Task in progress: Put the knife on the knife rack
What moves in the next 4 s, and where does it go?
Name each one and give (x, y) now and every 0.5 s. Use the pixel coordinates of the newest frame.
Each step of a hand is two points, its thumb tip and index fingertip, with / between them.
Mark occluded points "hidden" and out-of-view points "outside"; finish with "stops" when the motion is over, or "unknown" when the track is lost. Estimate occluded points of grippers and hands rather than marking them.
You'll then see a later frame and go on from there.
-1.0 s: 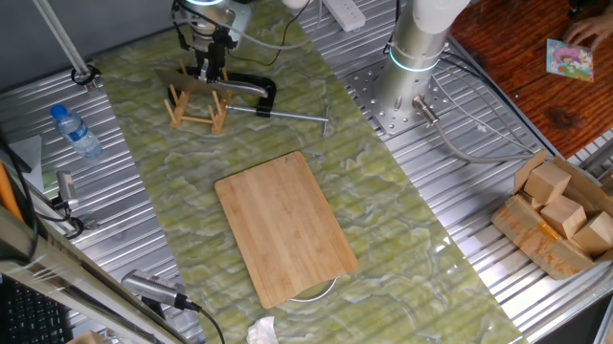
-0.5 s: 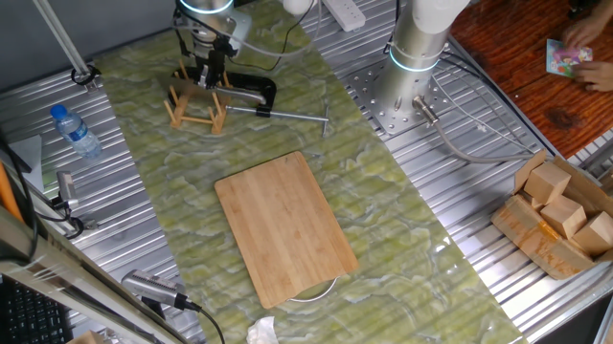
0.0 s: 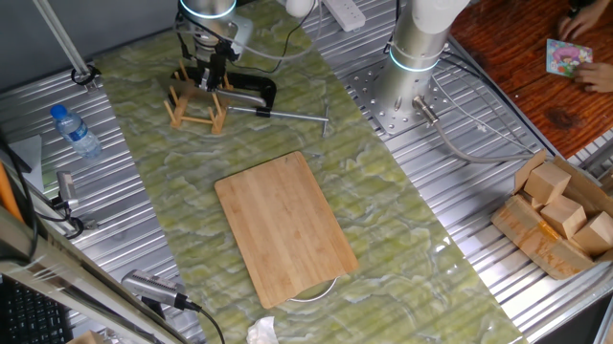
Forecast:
hand on the left: (573, 38)/(562, 39) (577, 38)/(566, 39) (579, 38)/(568, 40) (580, 38)/(569, 40) outside outside outside outside (591, 51)/(574, 48)

